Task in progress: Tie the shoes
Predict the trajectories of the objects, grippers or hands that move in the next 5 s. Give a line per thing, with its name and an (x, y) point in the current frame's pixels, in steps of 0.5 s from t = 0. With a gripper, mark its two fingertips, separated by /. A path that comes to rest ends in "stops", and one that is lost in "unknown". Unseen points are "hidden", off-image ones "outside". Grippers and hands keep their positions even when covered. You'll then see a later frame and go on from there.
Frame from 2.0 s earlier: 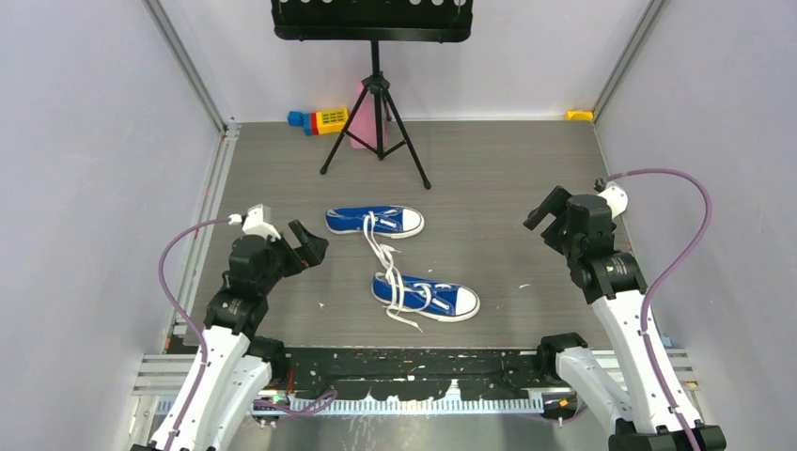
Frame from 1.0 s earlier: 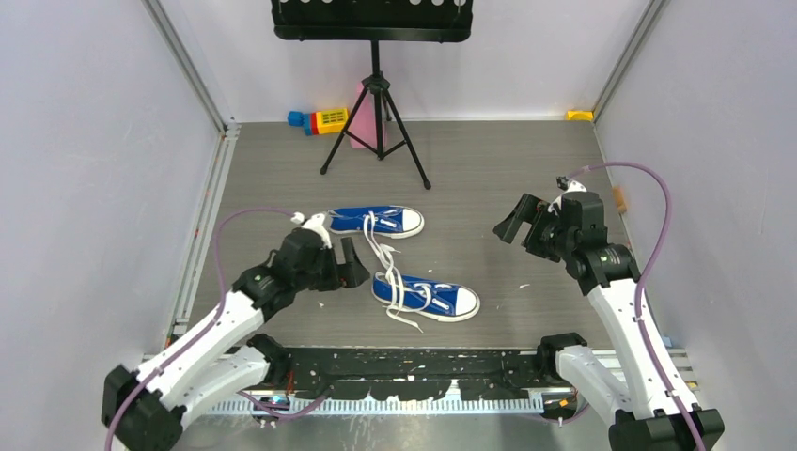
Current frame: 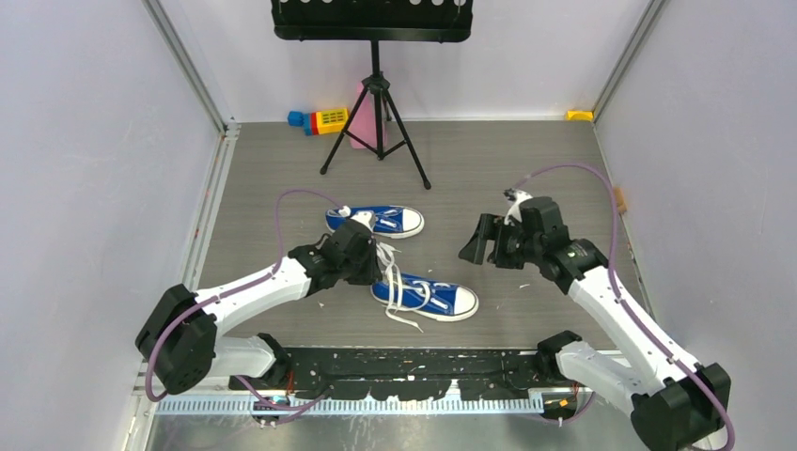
blue sneaker with white laces: (375, 222) (375, 222) (375, 222) (375, 222) (375, 222) (375, 222) (374, 221) (367, 220) (343, 219) (315, 216) (313, 216)
blue sneaker with white laces: (425, 297) (429, 294) (440, 296) (446, 297) (447, 298) (446, 296) (448, 295) (456, 294) (473, 288) (483, 266) (471, 241)
robot's left gripper: (376, 275)/(379, 275) (385, 267)/(386, 267) (407, 259)/(408, 259) (411, 261)/(412, 262) (402, 255)/(411, 260) (339, 215)/(359, 212) (316, 225)/(337, 219) (328, 218)/(334, 216) (297, 212)/(298, 212) (267, 211)/(275, 205) (318, 208)/(336, 202)
robot's right gripper: (461, 255)/(486, 258) (426, 278)/(449, 270) (426, 268)/(449, 257) (437, 272)/(460, 263) (434, 279)/(458, 270) (438, 279)/(443, 277) (447, 274)/(447, 274) (453, 274)/(453, 274) (481, 268)/(481, 268) (487, 247)/(487, 247) (476, 219)/(476, 219)

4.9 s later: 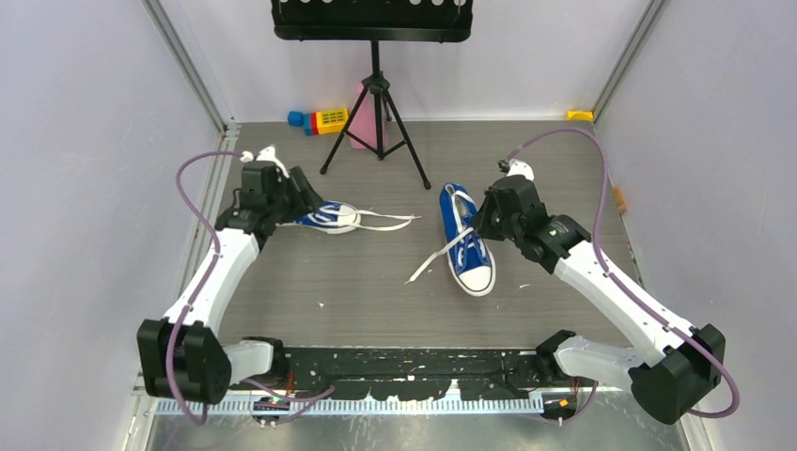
blue sneaker with white laces: (467, 240) (490, 243) (475, 266) (454, 240) (457, 222) (456, 220) (462, 222) (469, 231) (443, 259) (435, 269) (435, 269)
robot's left gripper: (303, 208)/(321, 200) (365, 230)/(381, 232) (372, 248)/(387, 253) (391, 253)/(406, 261) (423, 247)/(438, 262) (415, 236)/(432, 254) (426, 244)/(433, 253) (422, 255)/(422, 255) (400, 272)/(400, 273) (392, 269)/(392, 269) (393, 265)/(393, 266)
robot's right gripper: (475, 221)/(475, 221) (494, 222)/(494, 222) (487, 247)/(487, 247) (464, 223)/(464, 224) (467, 205)/(467, 205) (468, 199)/(468, 199) (468, 201)/(468, 202) (481, 215)/(481, 215) (452, 252)/(453, 252) (457, 228)/(477, 239) (458, 240)/(484, 244)

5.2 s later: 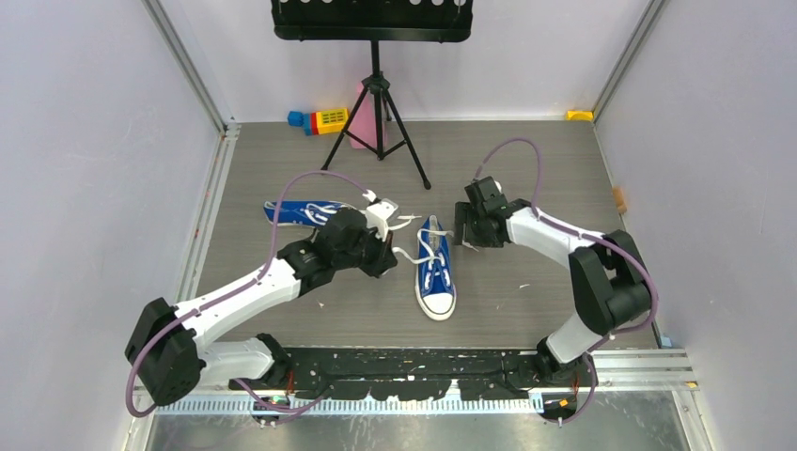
robot's left gripper: (396, 261)/(397, 261) (401, 244)/(402, 244) (410, 233)/(410, 233) (421, 219)/(422, 219) (435, 216)/(436, 216) (405, 209)/(406, 210) (384, 227)/(399, 230) (415, 226)/(426, 236) (427, 218)/(434, 232) (435, 225)/(440, 236) (445, 229)/(446, 230)
robot's right gripper: (457, 242)/(482, 244) (465, 243)/(470, 243) (476, 229)/(476, 229) (476, 238)/(476, 238) (495, 234)/(495, 234) (493, 231)/(493, 231) (473, 216)/(473, 216) (463, 201)/(463, 201) (457, 193)/(457, 193) stops

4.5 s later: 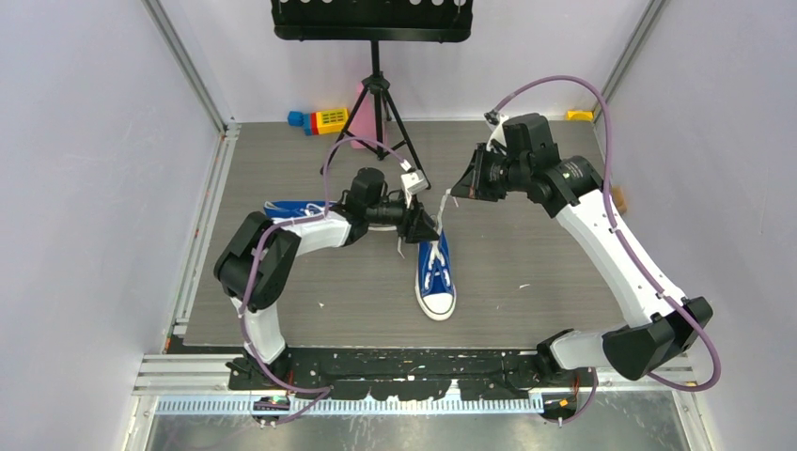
robot's left gripper: (435, 225)/(440, 236) (445, 229)/(446, 230) (434, 228)/(434, 228) (421, 235)/(422, 236) (418, 234)/(419, 234) (417, 234)/(417, 234) (416, 234)/(417, 234) (413, 238)/(414, 239) (408, 249)/(413, 254) (394, 235)/(405, 241) (413, 228)/(421, 233)
robot's right gripper: (453, 192)/(453, 192) (455, 194)/(455, 194) (461, 220)/(461, 220) (437, 251)/(437, 251) (434, 252)/(434, 252) (433, 257)/(433, 257) (435, 257)/(435, 257) (431, 245)/(431, 245) stops

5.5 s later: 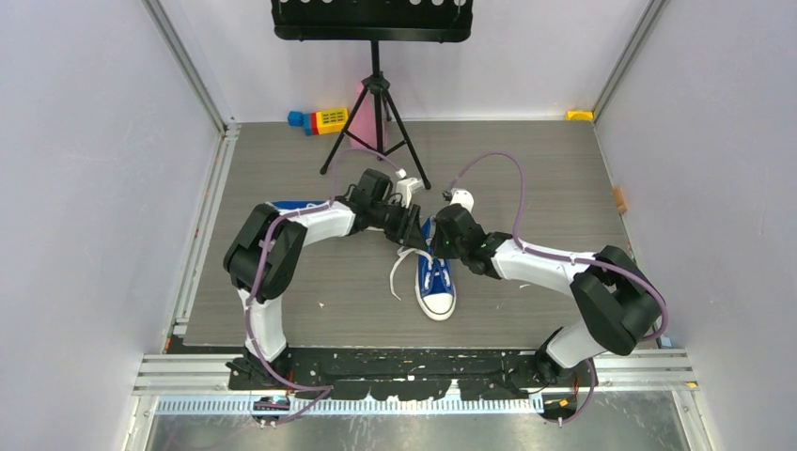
robot's left gripper: (422, 244)/(428, 247) (426, 246)/(426, 246) (424, 245)/(424, 245) (424, 245)/(425, 245) (427, 243)/(428, 244) (427, 243)/(427, 243) (433, 239)/(433, 239) stops
robot's right gripper: (433, 244)/(433, 244) (430, 236)/(441, 236) (435, 239)/(445, 238) (432, 242)/(434, 242) (438, 241)/(438, 241) (432, 245)/(439, 245) (432, 248)/(445, 247) (451, 236)/(463, 236) (446, 243)/(457, 242) (441, 243)/(450, 242) (448, 242)/(448, 242)

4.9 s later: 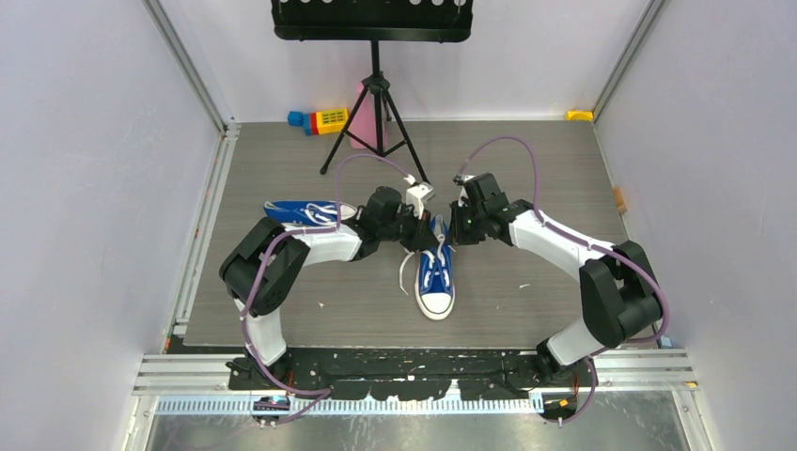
robot's left gripper: (437, 242)/(439, 243) (414, 227)/(432, 241) (395, 256)/(411, 266) (399, 257)/(399, 258) (367, 257)/(367, 258) (356, 274)/(357, 274) (366, 262)/(382, 269) (391, 267)/(404, 280) (405, 269)/(408, 272) (401, 269)/(402, 269) (403, 257)/(403, 257)
robot's right gripper: (447, 242)/(447, 242) (474, 235)/(474, 235) (485, 234)/(485, 234) (508, 226)/(508, 226) (549, 244)/(549, 244) (554, 266)/(554, 266) (521, 250)/(542, 262) (489, 253)/(512, 262) (482, 253)/(505, 263) (476, 254)/(499, 263) (449, 253)/(467, 255)

